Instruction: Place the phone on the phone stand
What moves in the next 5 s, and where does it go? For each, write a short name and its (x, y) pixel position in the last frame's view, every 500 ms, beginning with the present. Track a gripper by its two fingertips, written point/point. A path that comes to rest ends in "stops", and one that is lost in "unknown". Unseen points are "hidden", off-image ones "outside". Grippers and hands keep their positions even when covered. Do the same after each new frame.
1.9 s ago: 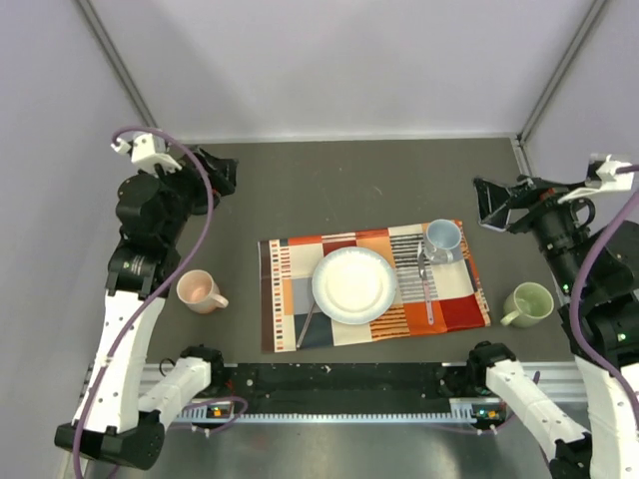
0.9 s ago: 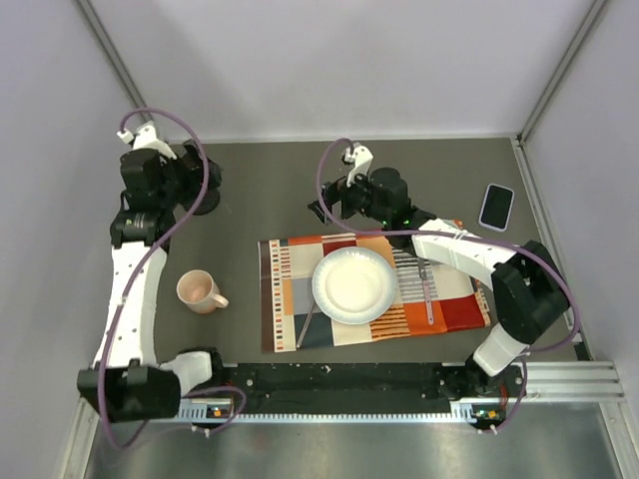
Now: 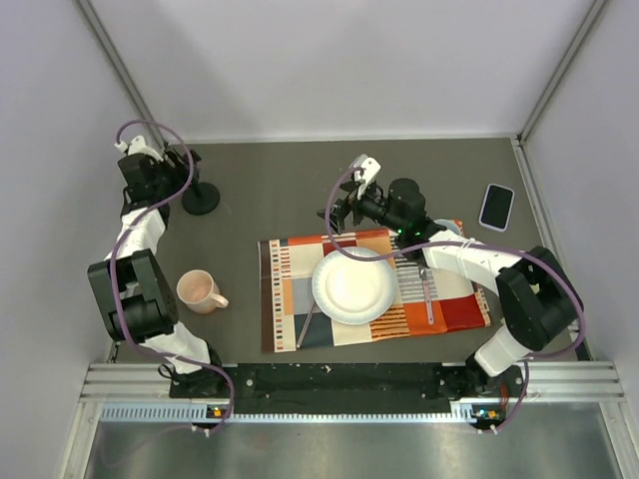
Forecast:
black phone stand: (195, 185) (195, 185) (197, 184) (253, 185) (308, 189) (321, 190) stops
robot's left gripper: (180, 180)/(197, 169) (180, 168)/(192, 163) (186, 167)/(191, 164) (241, 159)/(246, 158) (313, 164)/(317, 166) (318, 163)/(321, 166) (306, 161)/(319, 168) (288, 167)/(305, 170) (298, 176)/(317, 177) (302, 175)/(311, 176) (303, 173)/(305, 174)
robot's right gripper: (318, 210)/(339, 186) (319, 210)/(339, 187) (319, 209)/(339, 186) (318, 206)/(338, 183) (334, 192)/(359, 179) (342, 184)/(368, 176) (341, 185)/(367, 177) (326, 174)/(351, 167) (327, 172)/(343, 168) (329, 173)/(334, 172) (332, 171)/(332, 171)

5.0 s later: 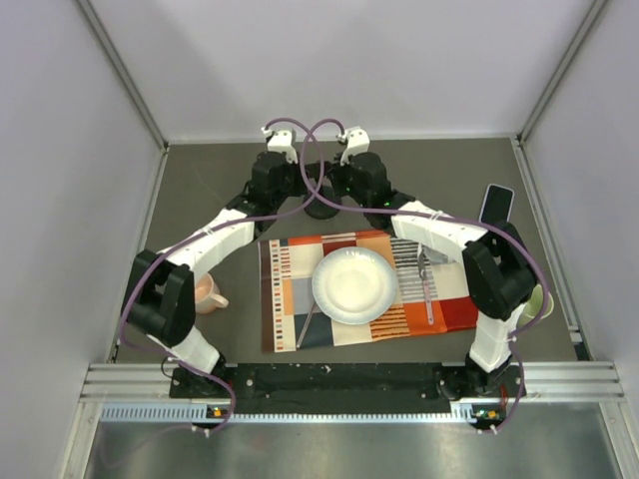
robot's left gripper: (303, 174)/(305, 174) (301, 174)/(303, 174) (302, 170)/(304, 170) (290, 176)/(312, 178) (289, 174)/(313, 177) (296, 184)/(321, 189) (300, 188)/(328, 194) (301, 192)/(329, 197) stops
robot's right gripper: (332, 171)/(332, 171) (332, 171)/(332, 171) (322, 176)/(329, 173) (324, 178)/(348, 169) (416, 154)/(448, 155) (459, 178)/(490, 187) (477, 185)/(507, 197) (480, 197)/(508, 211) (481, 198)/(509, 212) (485, 198)/(514, 211) (482, 203)/(511, 216)

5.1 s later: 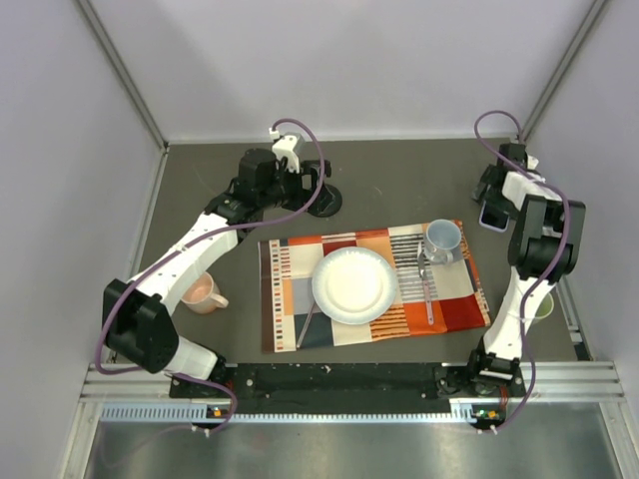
robot's left gripper: (305, 192)/(333, 198) (305, 192)/(333, 198) (306, 192)/(334, 198) (305, 196)/(333, 202) (306, 196)/(334, 202) (306, 198)/(334, 204) (305, 198)/(333, 204) (304, 196)/(332, 202) (308, 197)/(335, 203) (315, 205)/(340, 212) (309, 225)/(330, 237)

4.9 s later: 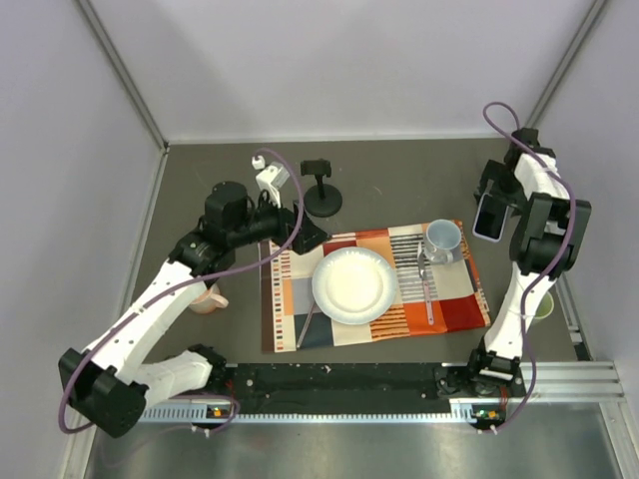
black phone in lilac case: (491, 217) (490, 217) (491, 218) (492, 217) (493, 214) (495, 199) (490, 166) (421, 148) (362, 185) (325, 238) (323, 239)
robot's left gripper: (309, 223)/(331, 235) (321, 240)/(340, 258) (325, 245)/(343, 264) (325, 245)/(343, 264) (325, 246)/(343, 264) (325, 246)/(344, 263) (326, 247)/(344, 263) (309, 232)/(328, 242) (290, 207)/(306, 209) (310, 226)/(324, 231) (313, 238)/(324, 242)
robot's right gripper: (479, 203)/(510, 214) (476, 216)/(507, 225) (478, 217)/(505, 225) (480, 218)/(503, 225) (480, 214)/(503, 221) (483, 200)/(506, 208) (483, 164)/(507, 172) (411, 137)/(436, 131) (356, 203)/(370, 177) (338, 259)/(341, 227) (347, 256)/(351, 225)

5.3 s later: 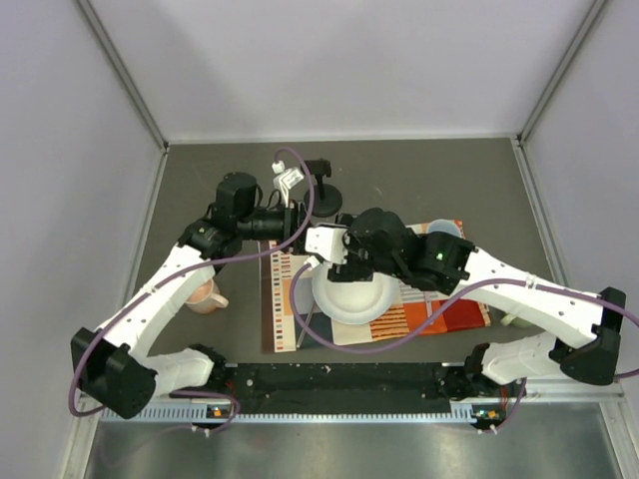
black phone in lilac case: (321, 239) (321, 240) (321, 222) (308, 205) (300, 209) (304, 218) (308, 214) (308, 201) (306, 209) (306, 204) (312, 204)
robot's left gripper: (327, 246)/(333, 248) (327, 250)/(328, 251) (318, 243)/(318, 243) (293, 211)/(294, 211) (286, 221)/(286, 221) (285, 228)/(286, 229) (297, 226)/(297, 227) (295, 212)/(295, 212) (293, 221)/(294, 221) (291, 217)/(292, 218) (295, 215)/(296, 215)
robot's right gripper: (345, 258)/(350, 227) (341, 268)/(350, 231) (348, 268)/(375, 239) (353, 256)/(377, 244) (340, 249)/(345, 239) (340, 256)/(337, 241) (317, 223)/(319, 214) (328, 200)/(338, 190) (336, 219)/(341, 207) (339, 211)/(338, 202) (345, 216)/(336, 205)

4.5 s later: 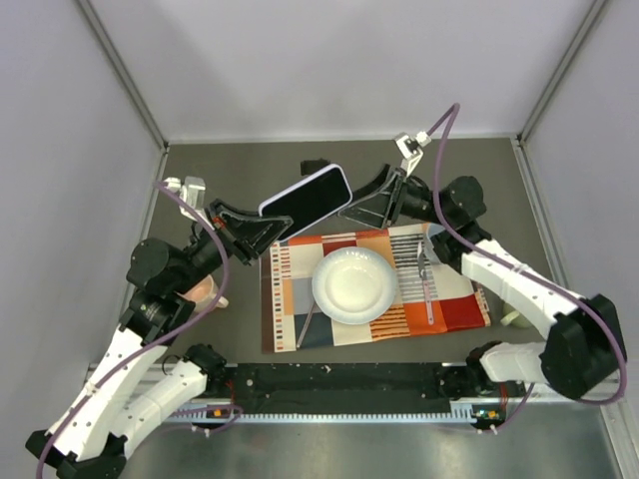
black phone in lilac case: (306, 204) (313, 204) (315, 208) (322, 221) (336, 242) (330, 254) (320, 256) (319, 252) (320, 250) (323, 256) (366, 243)
robot's left gripper: (291, 216)/(292, 217) (296, 215)/(297, 215) (302, 219)/(302, 219) (289, 235)/(304, 250) (297, 239)/(312, 258) (324, 262)/(327, 272) (321, 267)/(321, 268) (314, 264)/(315, 265) (318, 261)/(319, 262) (318, 264)/(319, 266) (294, 221)/(307, 229)
robot's right gripper: (338, 210)/(336, 202) (345, 217)/(336, 205) (330, 199)/(329, 198) (336, 210)/(336, 210) (348, 232)/(348, 231) (337, 249)/(337, 248) (331, 245)/(327, 226) (326, 237)/(322, 223) (325, 237)/(322, 231) (324, 240)/(324, 238) (362, 230)/(362, 229)

